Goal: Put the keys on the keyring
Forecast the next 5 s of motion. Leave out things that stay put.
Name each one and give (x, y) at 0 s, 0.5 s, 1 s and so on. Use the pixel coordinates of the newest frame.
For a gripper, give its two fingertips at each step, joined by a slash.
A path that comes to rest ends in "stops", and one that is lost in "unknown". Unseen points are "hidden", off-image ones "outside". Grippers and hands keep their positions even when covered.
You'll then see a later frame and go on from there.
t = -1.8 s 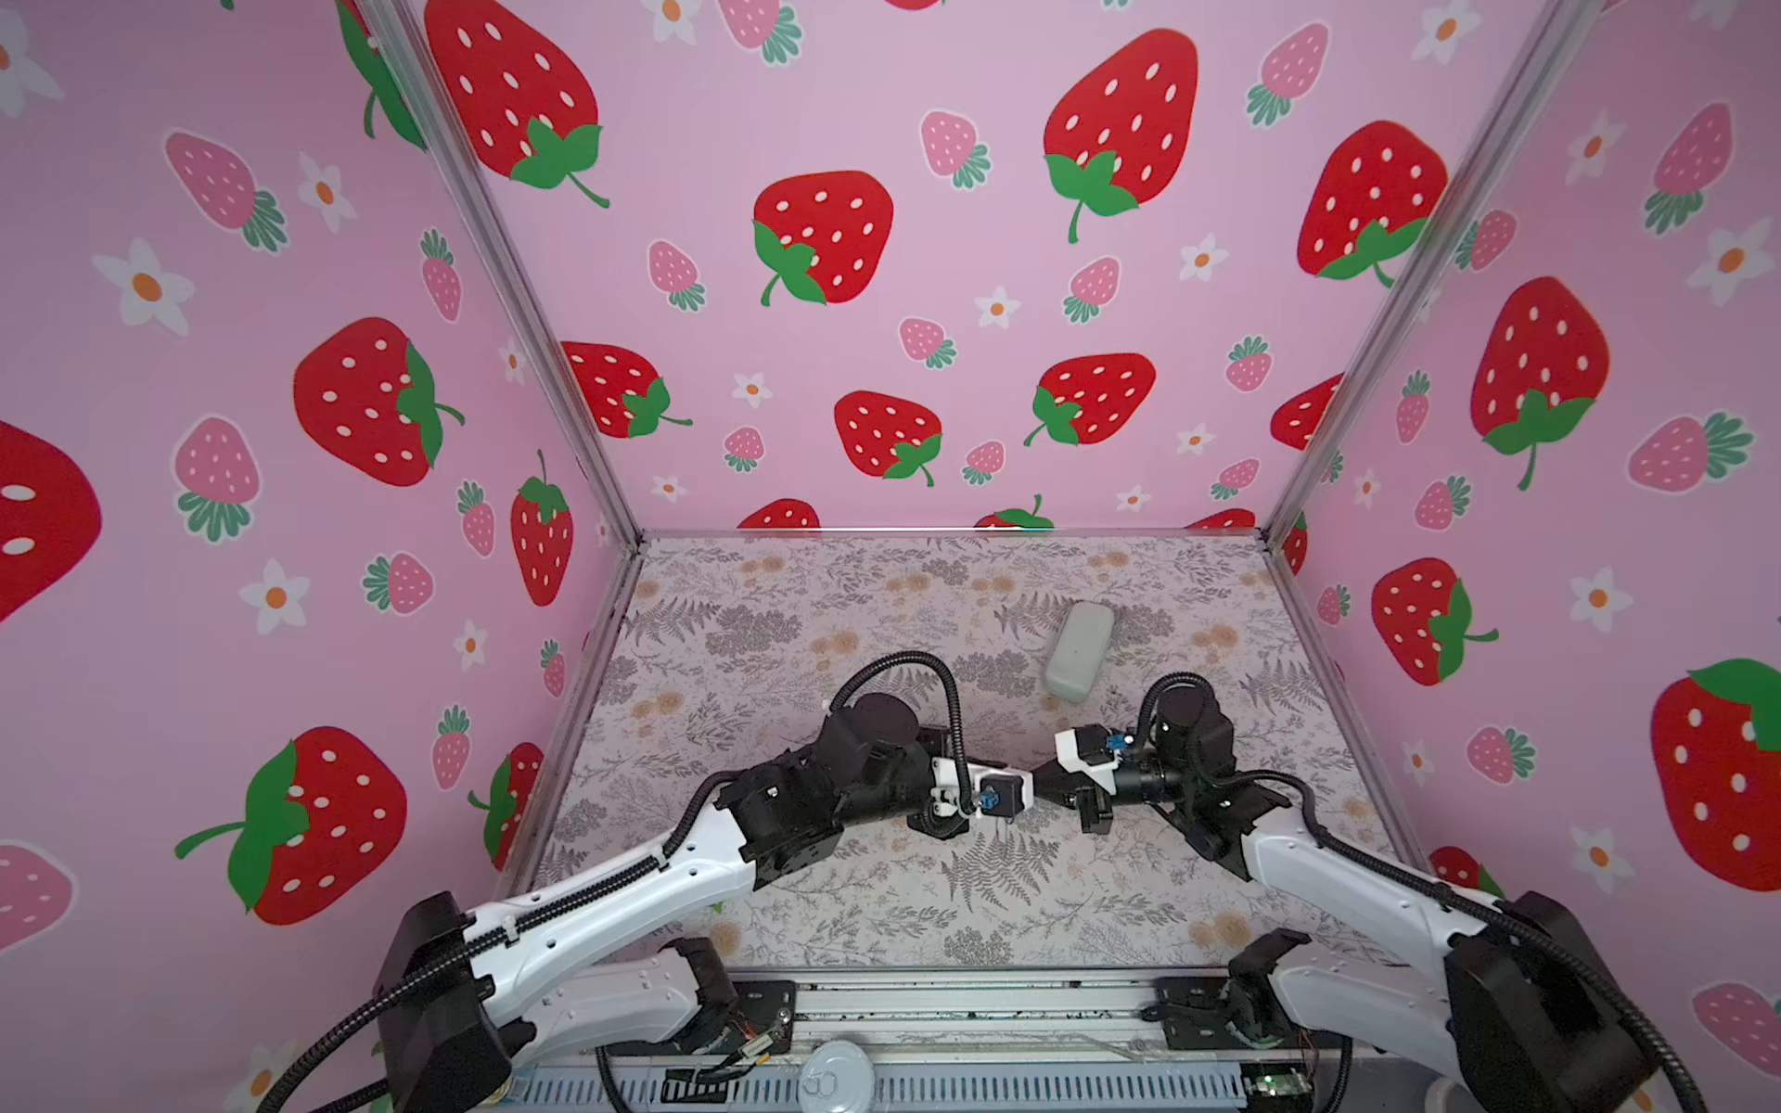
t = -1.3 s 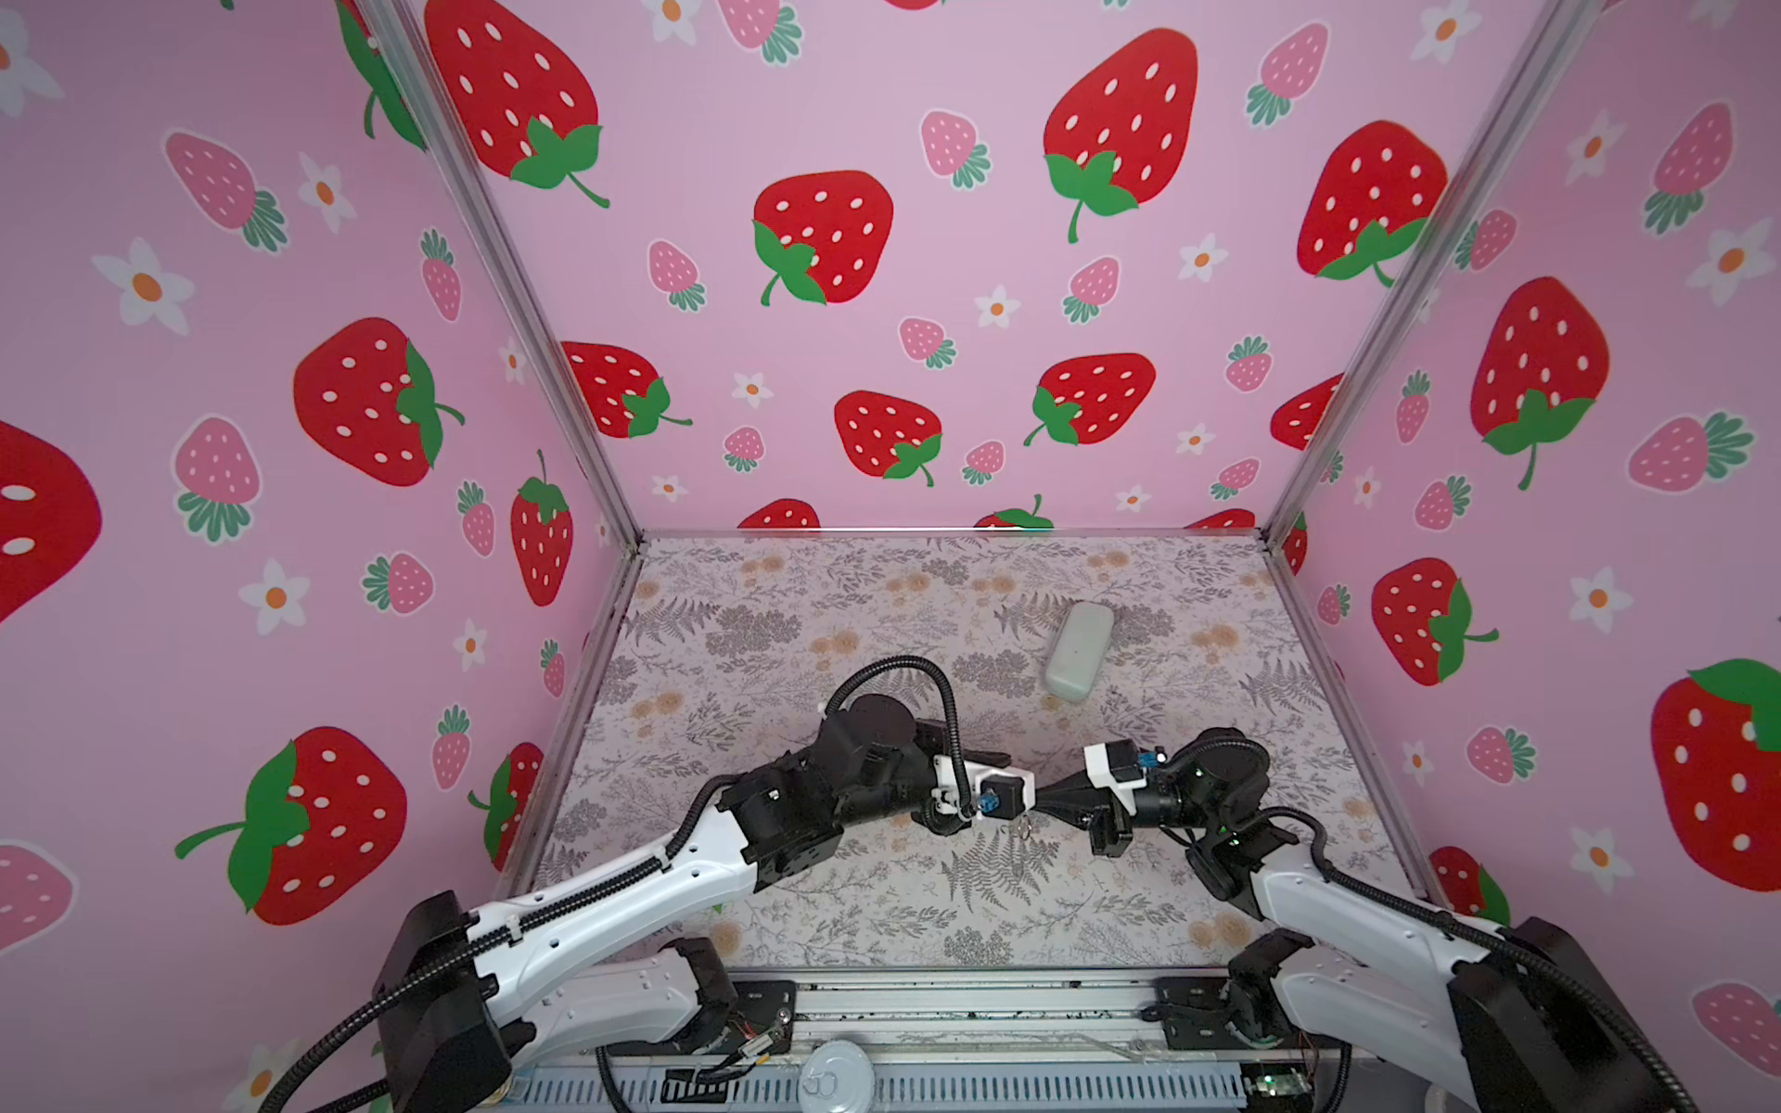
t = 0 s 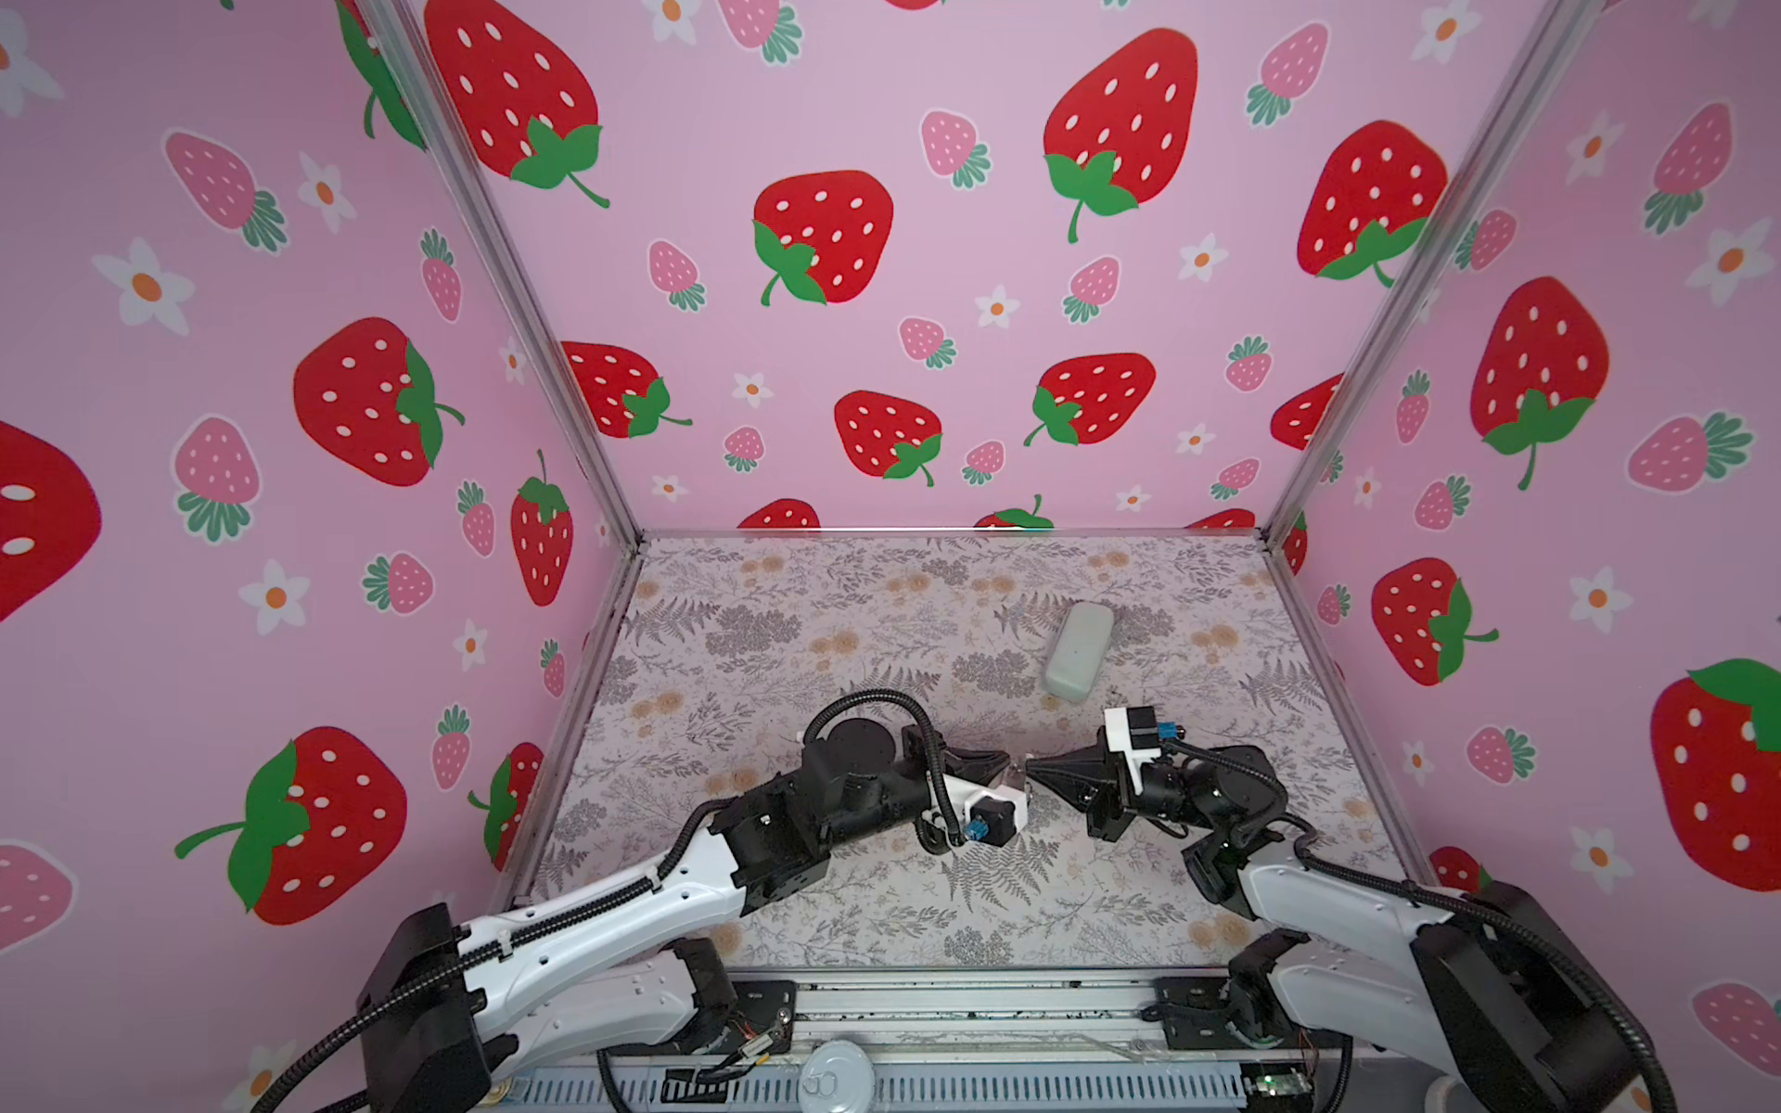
large metal keyring: (1016, 796) (1016, 793) (1016, 793) (1016, 790) (1016, 790) (1013, 790) (1011, 790) (1004, 792) (1009, 790) (1031, 777) (1050, 773)
robot's left gripper: (1005, 756)/(1005, 756) (1004, 755)/(1004, 755) (1005, 752)/(1005, 752) (1008, 755)/(1008, 755) (1007, 754)/(1007, 754) (1006, 751)/(1006, 751) (1003, 752)/(1003, 752) (1004, 748)/(1004, 748) (978, 731)/(978, 731) (944, 715)/(950, 723) (956, 726)/(969, 736)
robot's right gripper: (1026, 765)/(1026, 765) (1025, 762)/(1025, 762) (1024, 762)/(1024, 762) (1022, 759)/(1022, 759) (1021, 759)/(1021, 759) (1018, 763)/(1018, 763) (1018, 764)/(1018, 764) (1012, 765)/(1012, 765) (1011, 770)/(1011, 770) (1038, 738)/(1038, 738) (1064, 748)/(1064, 748)

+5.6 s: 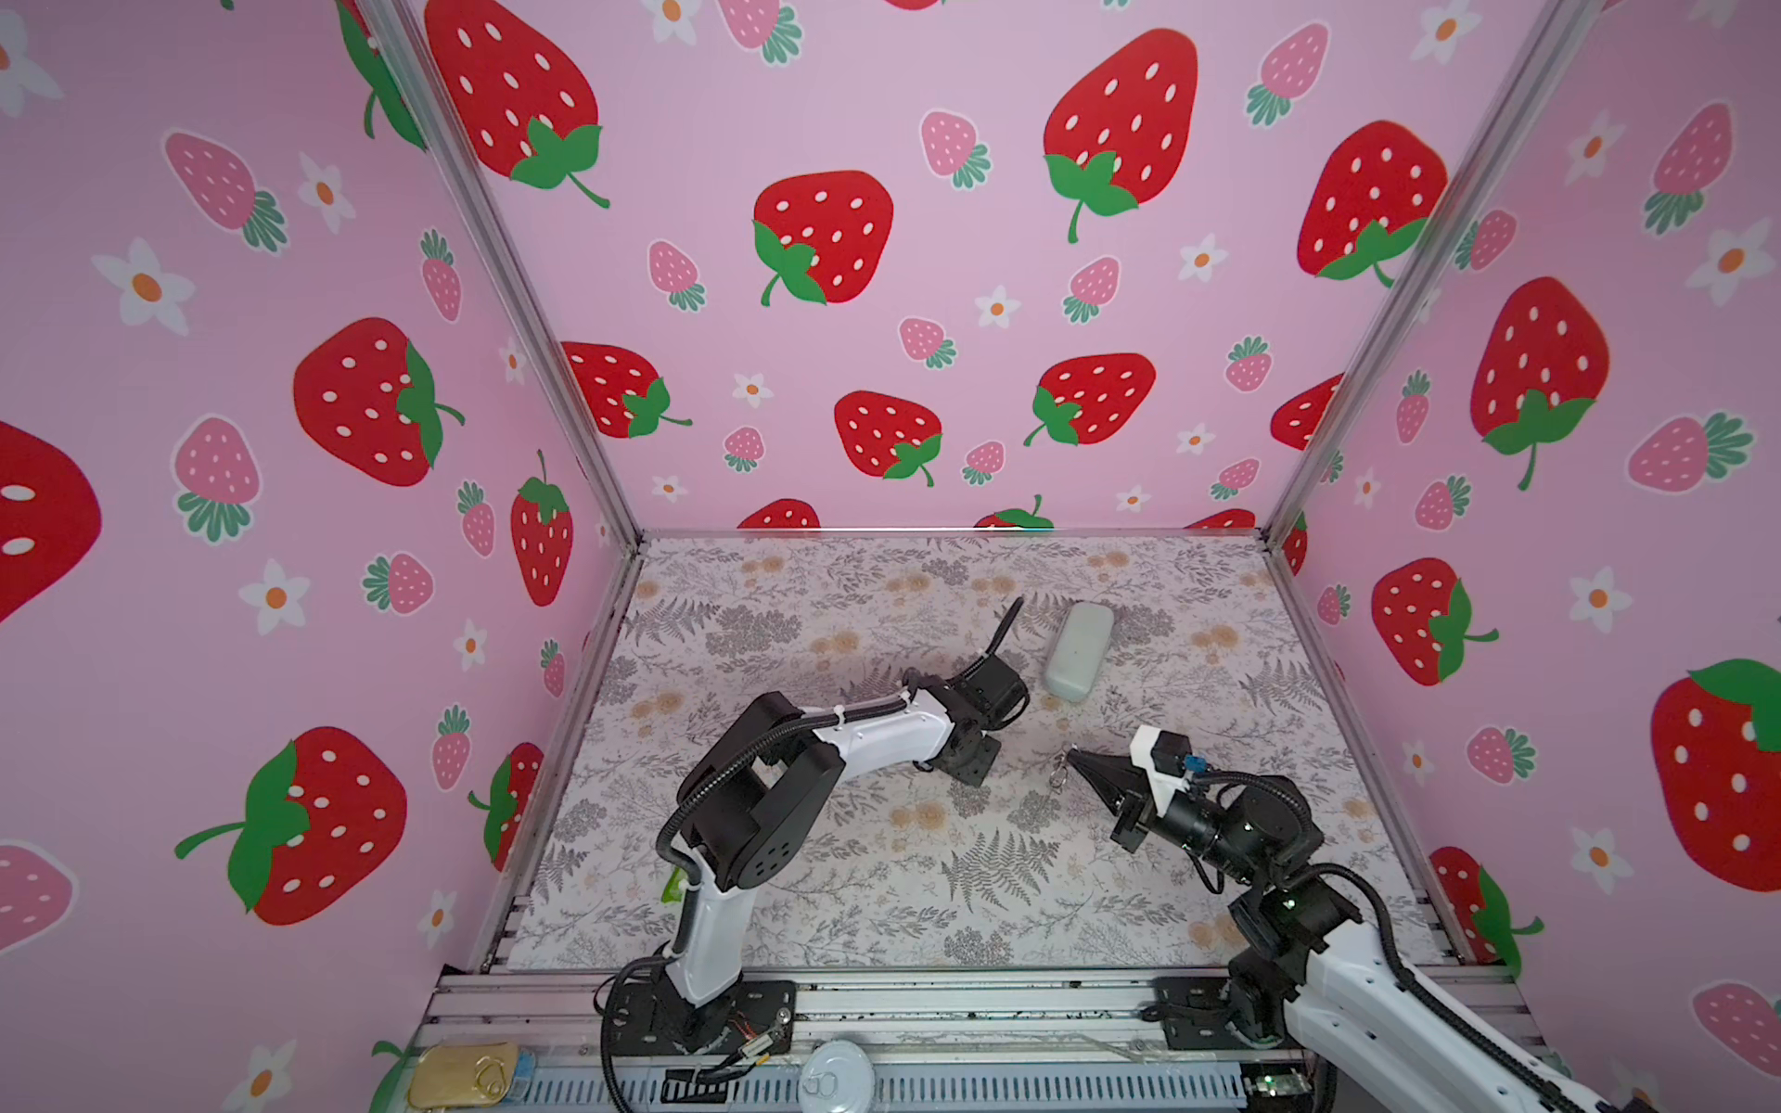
large metal keyring: (1063, 785) (1059, 787) (1058, 787) (1060, 785) (1037, 782) (1012, 782) (1008, 793) (1010, 791) stops
small silver key: (977, 779) (977, 779) (977, 779) (968, 772) (975, 748) (989, 732) (1007, 753) stops
robot's left gripper: (950, 753)/(968, 763) (958, 746)/(975, 754) (960, 748)/(967, 751) (953, 741)/(953, 741) (955, 706)/(955, 706) (979, 727)/(979, 727) (995, 754)/(995, 754) stops
robot's right gripper: (1070, 754)/(1070, 754) (1067, 756)/(1067, 755) (1066, 756)/(1066, 756) (1067, 755)/(1067, 755) (1052, 758)/(1052, 758) (1022, 751)/(1022, 751) (1018, 758)/(1018, 758) (1017, 756)/(1017, 756) (1016, 747)/(1016, 747) stops

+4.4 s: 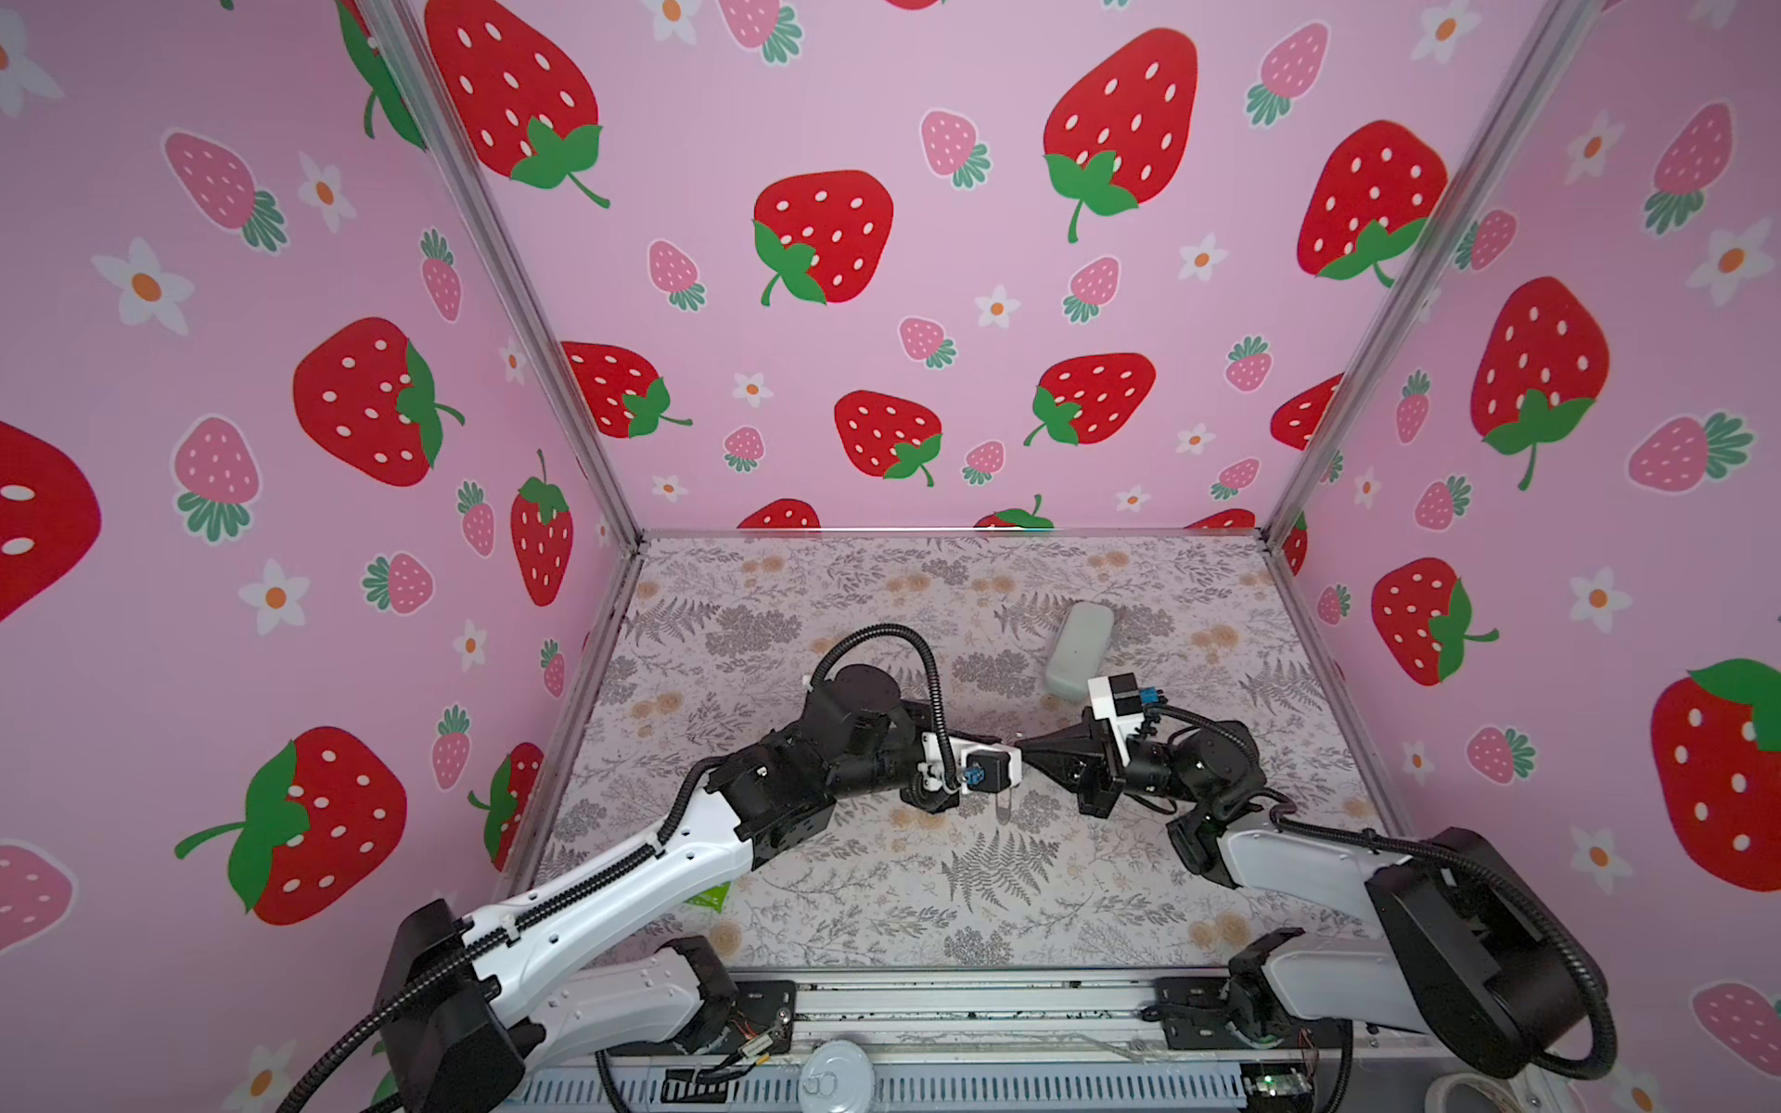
large metal keyring: (1007, 782) (1005, 779) (1005, 779) (1010, 782) (1010, 782) (1010, 782) (1006, 784) (1002, 790) (996, 801) (1002, 812) (999, 821)
robot's right gripper: (1015, 746)/(1015, 746) (1014, 739)/(1014, 739) (1014, 741)/(1014, 741) (1018, 743)/(1018, 743) (1018, 743)/(1018, 743) (1015, 745)/(1015, 745) (1013, 745)/(1013, 745) (1004, 754)/(1004, 754) (996, 778)/(996, 778) (992, 788)/(992, 788) (996, 795)/(996, 795)

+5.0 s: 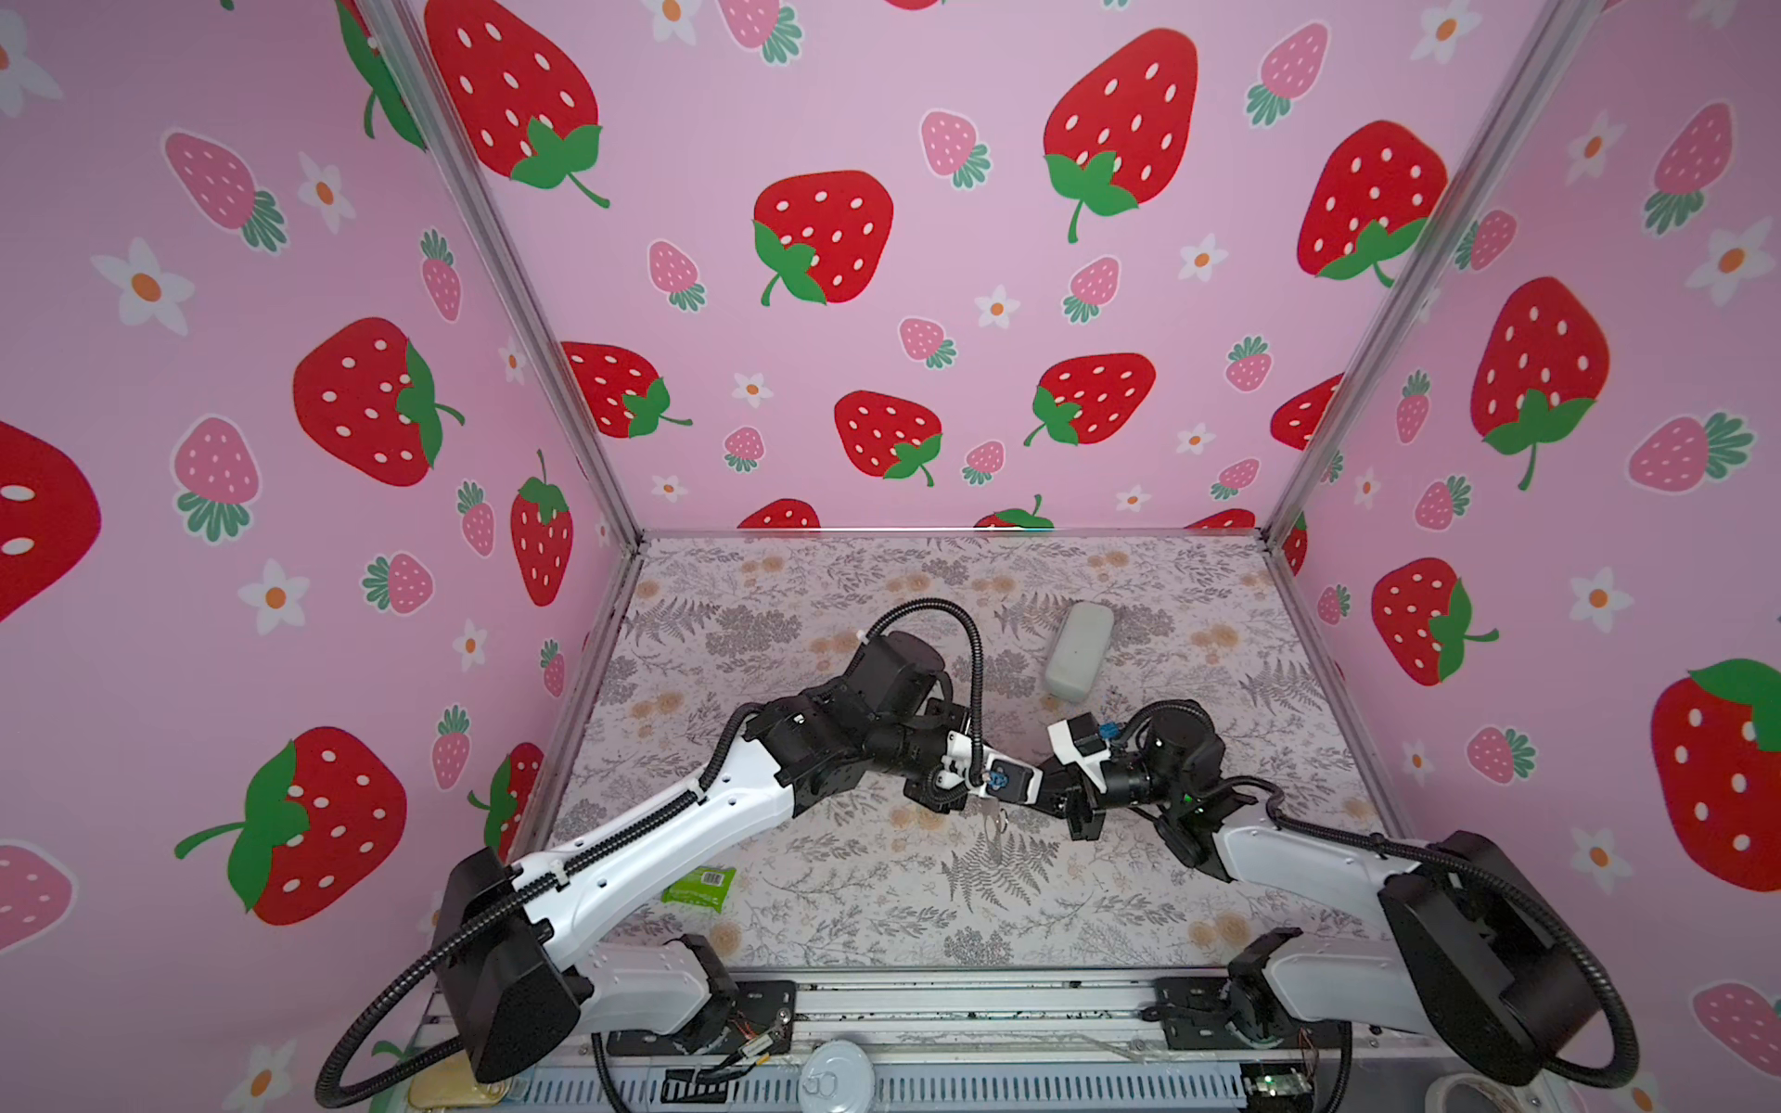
large metal keyring: (999, 821) (993, 824) (992, 795) (991, 776) (993, 776) (993, 776) (993, 777) (993, 779) (991, 785) stops
small silver key: hidden (999, 815) (995, 789) (993, 771) (993, 771) (993, 771) (995, 773) (996, 777) (993, 784) stops
robot's left gripper: (1009, 766)/(1008, 771) (1025, 724)/(1019, 761) (971, 672)/(975, 702) (988, 722)/(989, 756) (992, 732)/(994, 754) (997, 739)/(998, 749) (998, 746)/(998, 746) (997, 749)/(997, 749) (997, 759)/(997, 759) stops
robot's right gripper: (996, 795)/(996, 795) (998, 789)/(998, 789) (1001, 764)/(1001, 764) (997, 742)/(997, 742) (997, 746)/(997, 746) (998, 745)/(998, 745) (999, 745)/(999, 745) (1022, 752)/(1026, 732) (1018, 747)/(1020, 724) (1013, 765)/(1013, 746) (1014, 760)/(1014, 741)

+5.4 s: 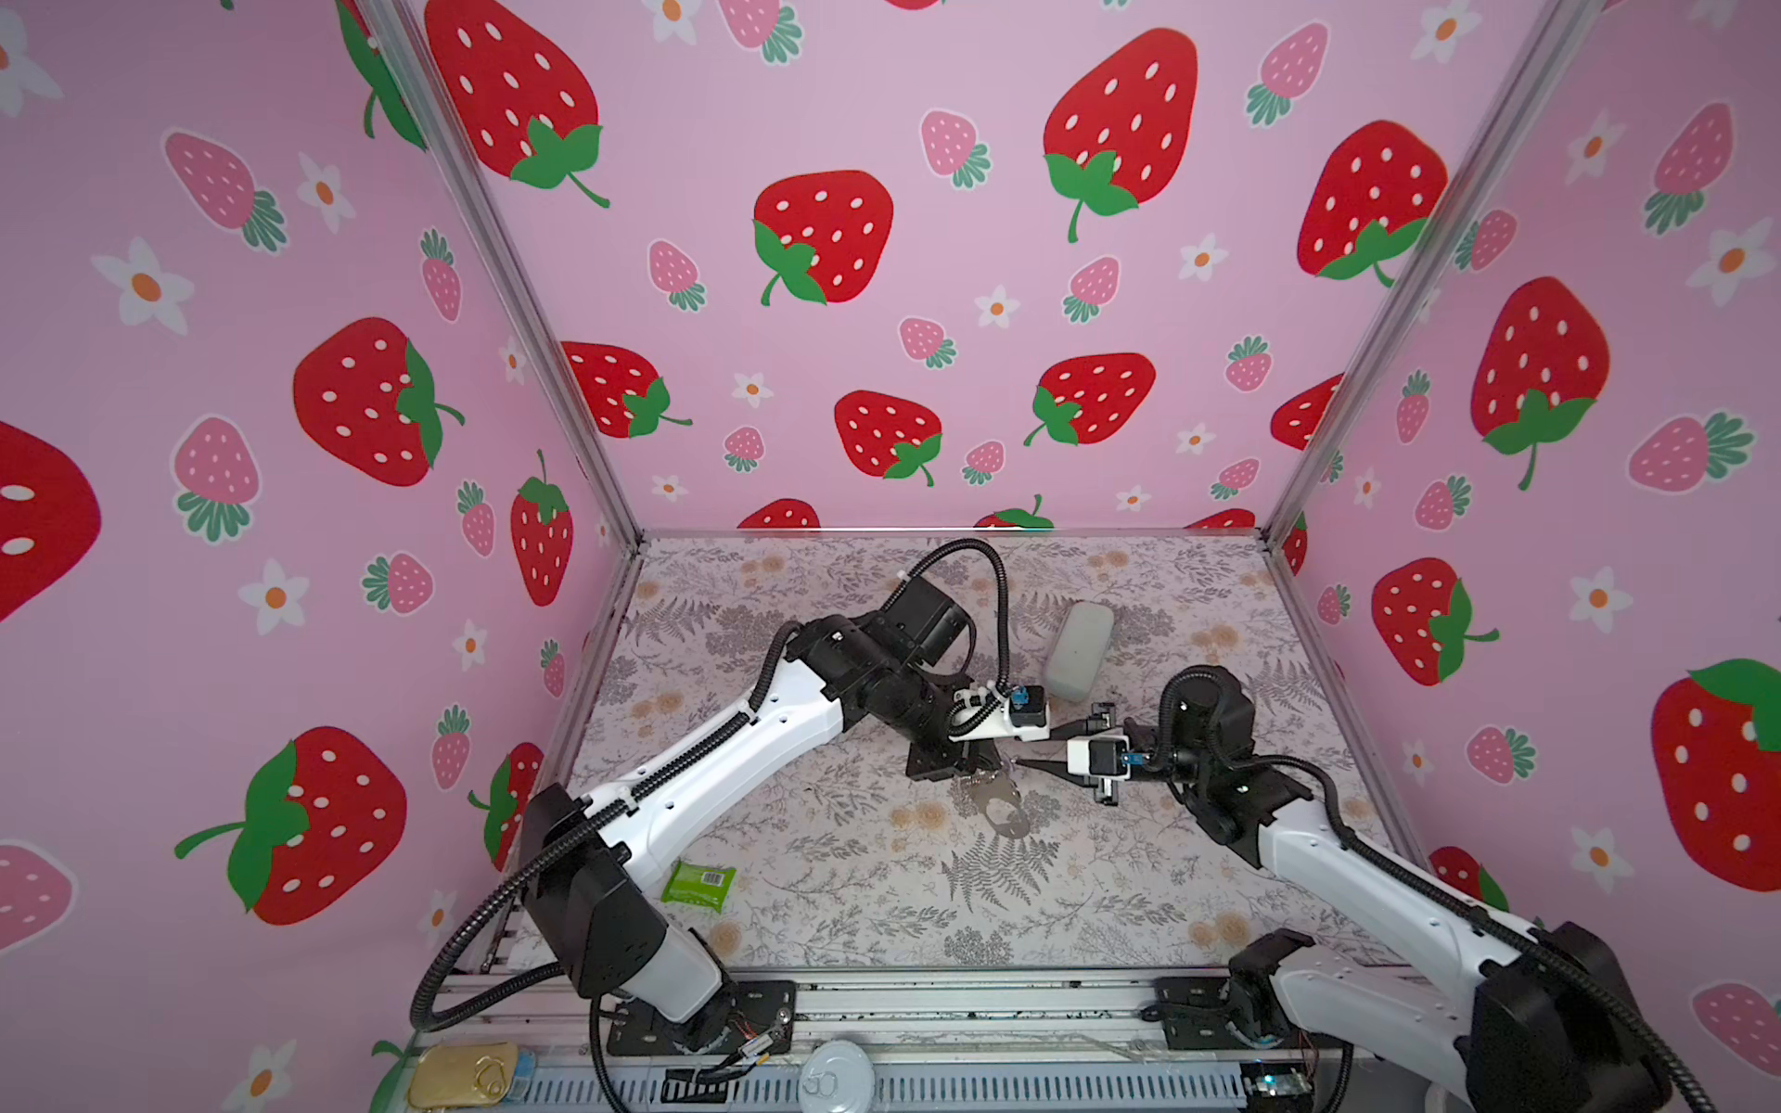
large metal keyring: (996, 799) (1004, 793) (1002, 781) (1007, 767) (1012, 751) (1019, 724) (1025, 723) (1029, 742) stops
small silver key: (980, 790) (991, 788) (1003, 778) (1012, 764) (1020, 746) stops
robot's left gripper: (998, 768)/(998, 768) (1000, 765)/(1000, 765) (1003, 747)/(1003, 747) (1010, 731)/(1010, 731) (1016, 707)/(1016, 707) (1025, 683)/(1025, 683) (1031, 669)/(1031, 669) (1029, 699)/(1029, 699) (1029, 707)/(1029, 707) (1028, 709)/(1028, 710) (1016, 689)/(1019, 717)
robot's right gripper: (1016, 761)/(1015, 740) (1014, 761)/(1014, 760) (1019, 750)/(1019, 750) (1022, 735)/(1022, 735) (1029, 717)/(1029, 717) (1029, 716)/(1031, 709) (1038, 713)/(1044, 702) (1063, 699)/(1070, 684) (1042, 711)/(1045, 700) (1036, 709)/(1036, 709) (1030, 701)/(1030, 701)

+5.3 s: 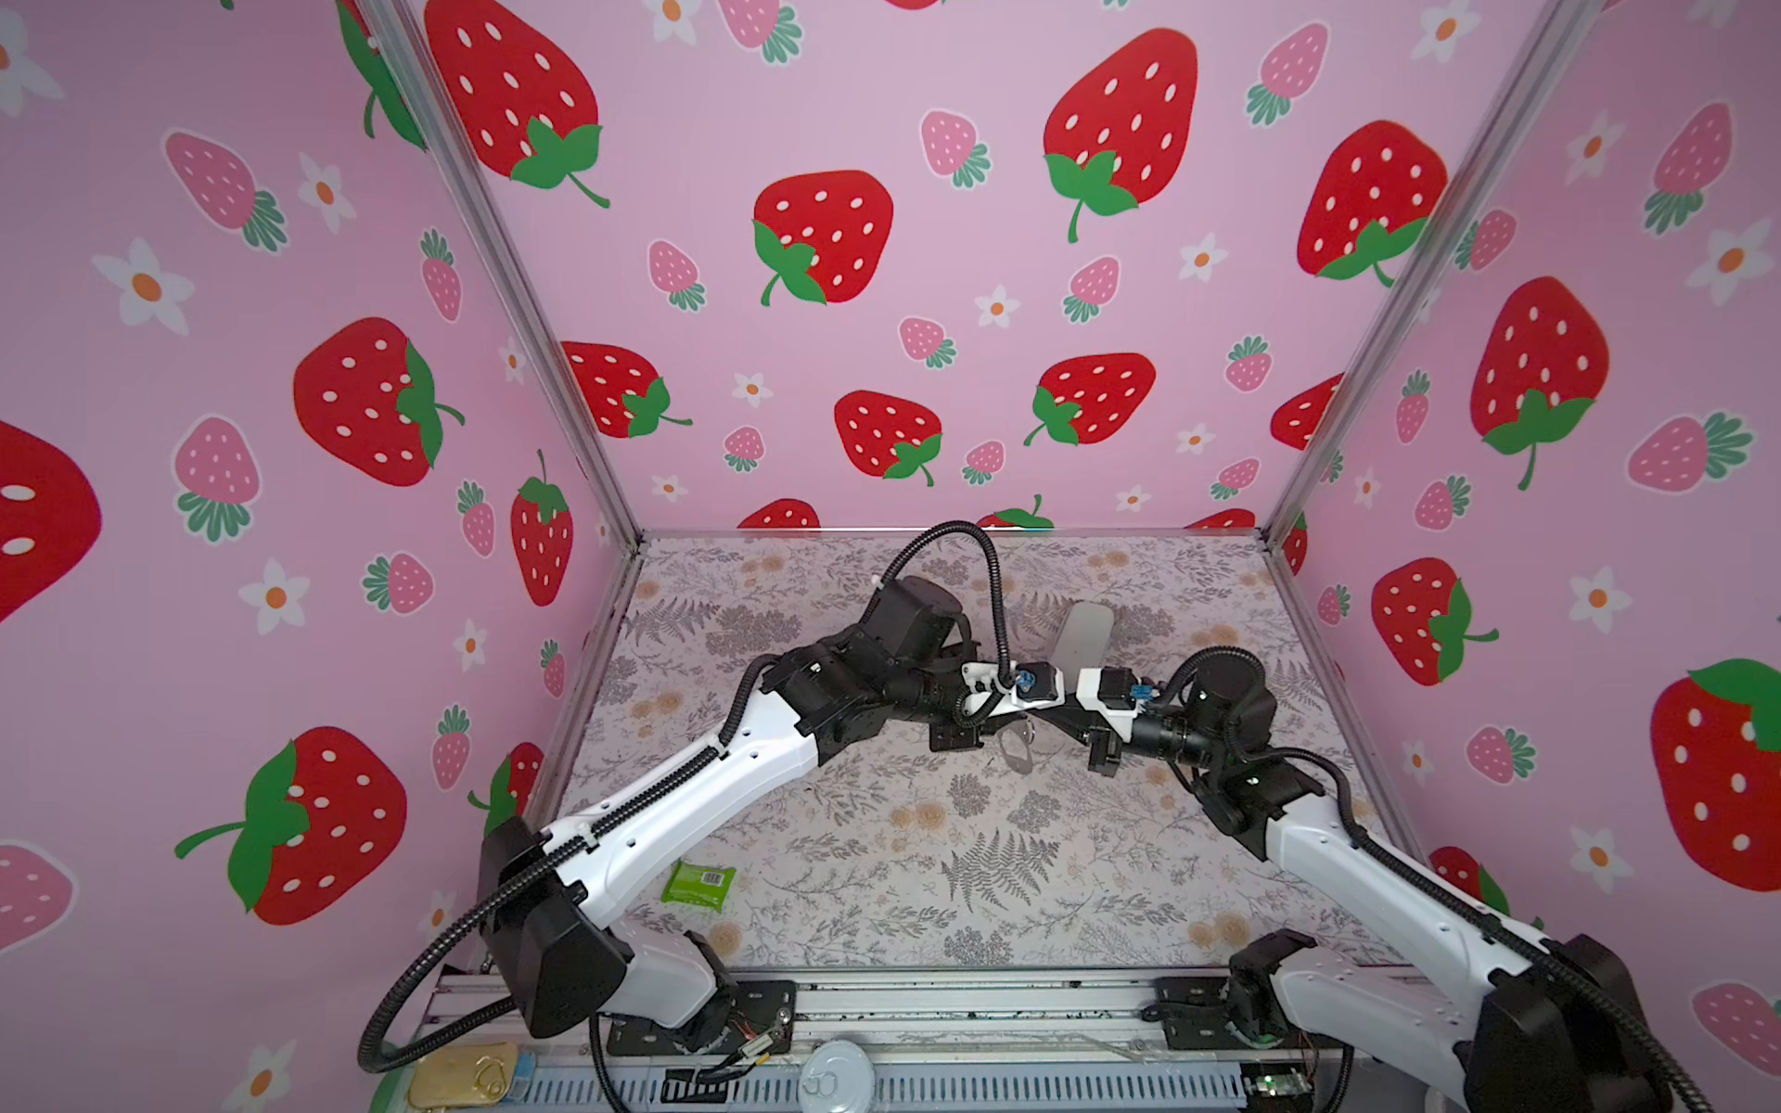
large metal keyring: (1016, 740) (1013, 744) (1011, 735) (1018, 730) (1023, 740) (1026, 730) (1031, 716) (1032, 724) (1035, 734) (1034, 719) (1032, 704)
small silver key: (1024, 732) (1021, 734) (1017, 724) (1024, 718) (1021, 725) (1026, 709) (1045, 697) (1046, 705) (1047, 707) (1051, 696) (1060, 684)
robot's left gripper: (1022, 699)/(1023, 716) (1019, 703)/(1019, 706) (1021, 703)/(1021, 703) (1024, 692)/(1024, 692) (1032, 693)/(1032, 693) (1035, 679)/(1035, 679) (1037, 669)/(1037, 669) (1044, 676)/(1044, 676) (1045, 685)/(1045, 685) (1047, 665)/(1047, 665) (1059, 638)/(1059, 638)
robot's right gripper: (1025, 705)/(1025, 705) (1024, 706)/(1024, 706) (1025, 712)/(1030, 694) (1035, 710)/(1041, 689) (1032, 710)/(1034, 700) (1016, 717)/(1016, 717) (1036, 709)/(1042, 696) (1046, 701)/(1062, 674) (1045, 690)/(1053, 675) (1049, 678)/(1051, 674) (1051, 660)/(1053, 657)

